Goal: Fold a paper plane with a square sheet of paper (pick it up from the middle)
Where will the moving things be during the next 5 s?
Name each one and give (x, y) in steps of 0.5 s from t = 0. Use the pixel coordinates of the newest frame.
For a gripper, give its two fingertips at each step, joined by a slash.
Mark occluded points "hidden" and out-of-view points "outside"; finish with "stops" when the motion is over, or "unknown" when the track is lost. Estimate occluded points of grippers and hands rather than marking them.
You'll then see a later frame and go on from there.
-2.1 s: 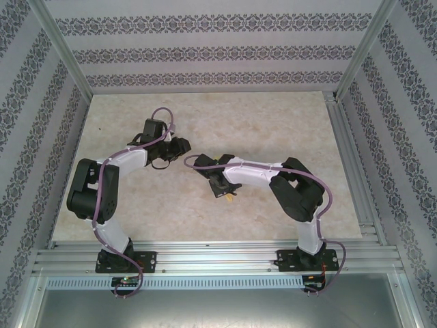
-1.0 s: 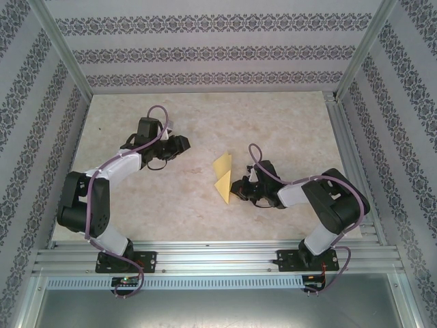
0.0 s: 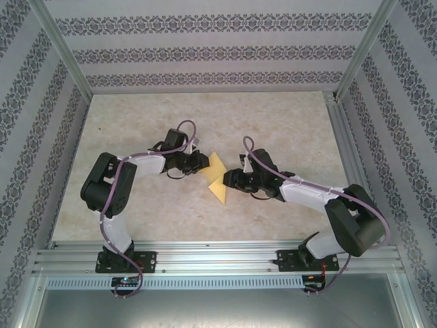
yellow folded paper: (215, 176) (216, 177) (216, 178) (216, 179) (216, 182) (216, 182) (216, 182) (217, 183) (218, 184) stops
robot's left gripper: (208, 167)/(211, 166) (210, 174)/(212, 172) (211, 173)/(213, 172) (210, 162)/(216, 158) (213, 174)/(221, 164) (216, 178)/(223, 171) (217, 178)/(221, 174) (220, 176)/(220, 175) (220, 177)/(221, 176) (216, 179)/(225, 172) (217, 182)/(225, 174)
robot's right gripper: (223, 181)/(230, 184) (221, 189)/(226, 190) (220, 192)/(222, 192) (225, 196)/(225, 196) stops

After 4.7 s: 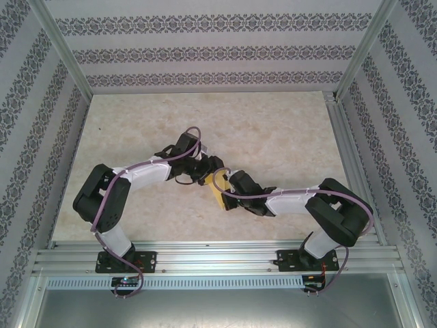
yellow folded paper: (218, 185) (219, 186) (220, 185) (220, 184) (221, 184) (222, 183) (223, 181) (225, 180) stops
robot's left gripper: (215, 179)/(224, 171) (218, 183)/(225, 175) (218, 186)/(223, 181) (218, 186)/(223, 181) (218, 187)/(225, 181) (222, 188)/(227, 184) (224, 186)/(225, 185) (226, 184)/(227, 183) (227, 180)/(227, 180) stops
robot's right gripper: (223, 196)/(223, 196) (223, 197)/(223, 197) (224, 197)/(224, 197) (224, 197)/(224, 197) (224, 198)/(225, 197) (226, 196)/(226, 196) (225, 195)/(227, 194) (232, 193)/(234, 194) (233, 184)/(235, 185) (237, 184)/(240, 185) (234, 181)/(237, 182)

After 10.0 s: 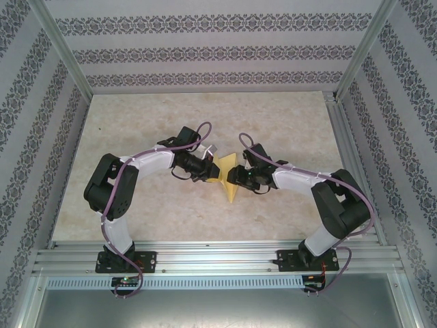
yellow folded paper: (226, 174) (225, 175) (223, 176) (222, 176) (221, 176) (221, 174) (228, 171) (227, 170) (225, 169) (222, 170) (215, 178)
robot's left gripper: (221, 179)/(221, 179) (221, 179)/(221, 179) (221, 180)/(221, 180) (221, 180)/(221, 180) (221, 180)/(221, 180) (221, 180)/(221, 180) (223, 176)/(223, 176) (226, 174)/(226, 173) (226, 171)/(226, 170) (223, 172)/(229, 169) (208, 165)/(222, 157)
robot's right gripper: (229, 180)/(238, 183) (224, 180)/(232, 184) (224, 181)/(232, 185) (225, 182)/(234, 186) (224, 182)/(231, 186) (220, 181)/(227, 184) (235, 179)/(244, 184) (235, 184)/(243, 184) (226, 186)/(234, 183) (224, 182)/(224, 182) (215, 192)/(215, 192)

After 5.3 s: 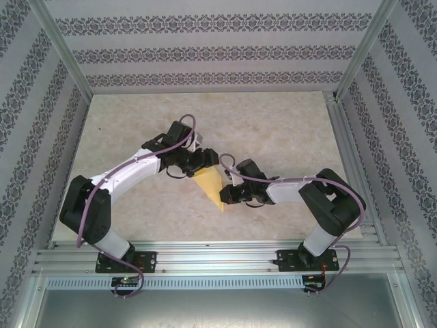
robot's left gripper: (205, 171)/(218, 164) (209, 182)/(221, 173) (211, 184)/(219, 176) (214, 182)/(216, 180) (213, 181)/(214, 181) (212, 180)/(213, 180) (212, 180)/(213, 179) (213, 180)/(213, 179) (212, 181)/(212, 181) (211, 183)/(211, 183) (208, 182)/(208, 182)
robot's right gripper: (219, 199)/(219, 199) (220, 198)/(220, 198) (220, 198)/(220, 197) (220, 198)/(221, 197) (222, 192)/(227, 191) (218, 196)/(222, 196) (218, 198)/(219, 198) (219, 202)/(219, 202) (222, 201)/(224, 200) (224, 189)/(227, 188) (217, 194)/(218, 194)

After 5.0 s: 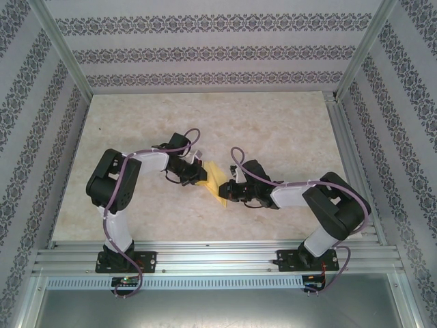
robot's right gripper: (217, 194)/(218, 194) (216, 196)/(217, 196) (217, 197)/(218, 198) (219, 198)/(220, 199) (220, 200)/(221, 200) (223, 204)/(223, 204) (224, 209)/(224, 209) (226, 202)/(228, 202) (216, 186)/(217, 186) (216, 184)/(217, 184) (214, 178)/(215, 178)

